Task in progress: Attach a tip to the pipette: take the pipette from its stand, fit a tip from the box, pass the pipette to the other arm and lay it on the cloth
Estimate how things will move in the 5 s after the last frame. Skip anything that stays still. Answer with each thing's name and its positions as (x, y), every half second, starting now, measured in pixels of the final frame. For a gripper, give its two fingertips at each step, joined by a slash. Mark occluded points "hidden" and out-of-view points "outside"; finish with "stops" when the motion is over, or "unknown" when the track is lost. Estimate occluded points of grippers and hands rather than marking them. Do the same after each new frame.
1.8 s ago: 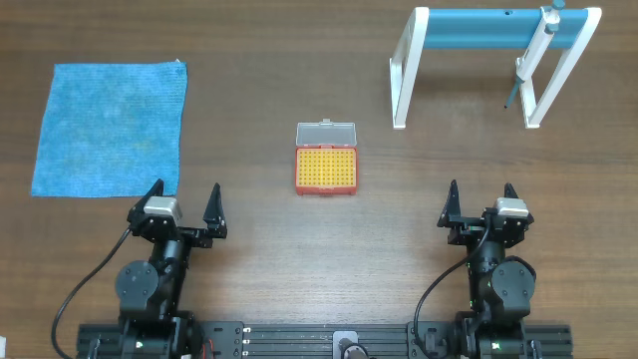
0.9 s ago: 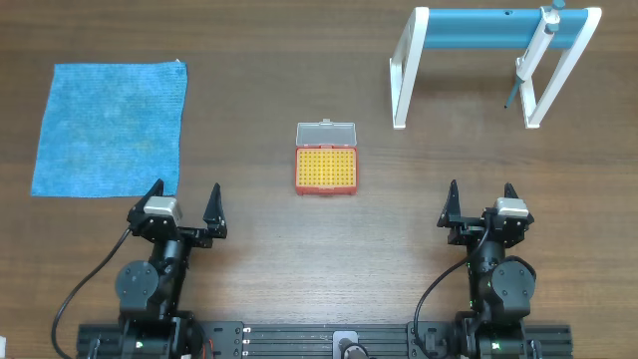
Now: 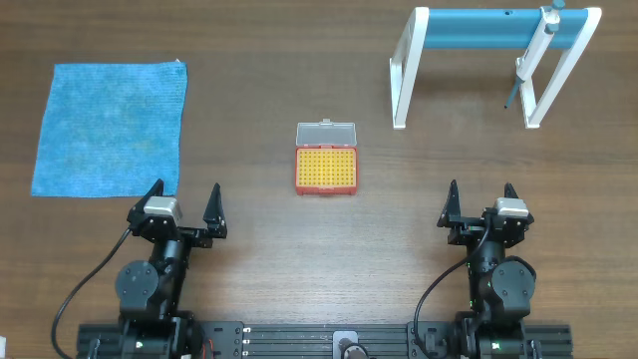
white and blue pipette: (537, 47) (537, 47) (537, 47) (537, 47) (537, 47) (537, 47) (537, 47) (542, 44) (458, 36) (340, 102) (317, 118)
robot's right gripper: (455, 182)/(505, 186) (455, 182)/(505, 186) (454, 182)/(506, 186) (471, 150)/(523, 160) (515, 70)/(570, 67) (507, 60)/(557, 59) (522, 56)/(543, 57) (528, 56)/(536, 57) (427, 58)/(433, 53) (306, 130)/(309, 125) (313, 135)/(316, 131)

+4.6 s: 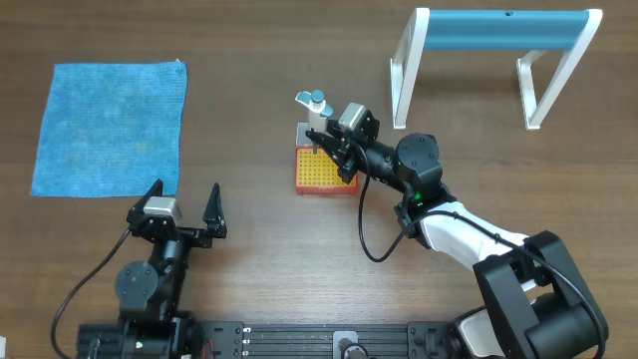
white and blue pipette: (316, 116) (317, 119) (318, 122) (318, 125) (315, 127) (314, 118) (314, 98) (315, 80) (315, 77) (318, 71) (302, 98)
yellow pipette tip: (320, 166) (320, 166) (320, 166) (320, 166) (319, 165) (317, 159) (316, 144) (314, 127) (314, 124) (309, 124) (289, 159)
robot's left gripper: (162, 176)/(215, 181) (162, 176)/(215, 181) (162, 176)/(215, 181) (162, 176)/(215, 181) (162, 176)/(215, 181) (162, 176)/(215, 181) (162, 176)/(215, 181) (150, 179)/(203, 177) (136, 181)/(190, 174) (133, 149)/(193, 152) (249, 36)/(272, 114)
robot's right gripper: (310, 128)/(314, 123) (313, 136)/(316, 131) (313, 138)/(316, 134) (314, 138)/(317, 134) (312, 140)/(314, 136) (311, 138)/(313, 134) (306, 99)/(309, 94) (309, 93)/(312, 88) (309, 93)/(312, 88) (309, 92)/(312, 87) (294, 118)/(296, 112)

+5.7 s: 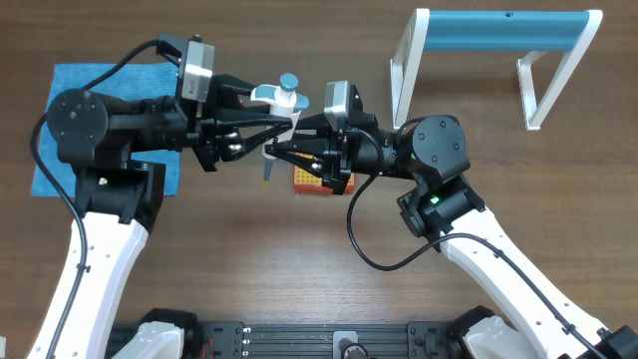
white and blue pipette: (280, 119) (268, 120) (186, 102) (133, 137) (136, 107) (141, 102) (147, 110) stops
yellow pipette tip: (266, 185) (249, 207) (193, 203) (136, 229) (129, 185) (133, 173) (141, 179) stops
robot's left gripper: (292, 101)/(291, 118) (296, 96)/(295, 108) (198, 66)/(201, 66) (117, 84)/(128, 83) (126, 65)/(136, 66) (146, 79)/(154, 79) (130, 79)/(172, 78) outside/(112, 4) (0, 10)/(93, 24) (5, 31)/(98, 45) (87, 118)/(175, 144)
robot's right gripper: (268, 142)/(269, 135) (273, 155)/(280, 111) (335, 122)/(353, 104) (449, 203)/(507, 194) (486, 238)/(547, 236) (458, 214)/(514, 211) (456, 210)/(512, 207) (461, 226)/(518, 223) (435, 190)/(485, 190) stops

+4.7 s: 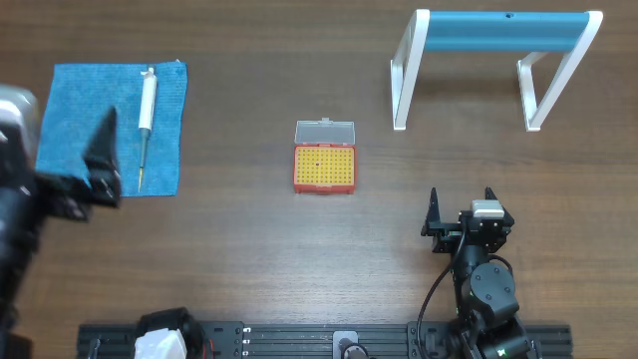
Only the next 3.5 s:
robot's left gripper: (12, 88)/(116, 111) (132, 146)/(202, 168) (162, 170)/(216, 178) (164, 176)/(217, 182) stops
robot's right gripper: (436, 190)/(485, 190) (436, 190)/(485, 190) (436, 190)/(485, 190) (435, 190)/(485, 190) (436, 190)/(485, 190) (458, 186)/(506, 191) (451, 189)/(500, 189) (451, 189)/(500, 189)

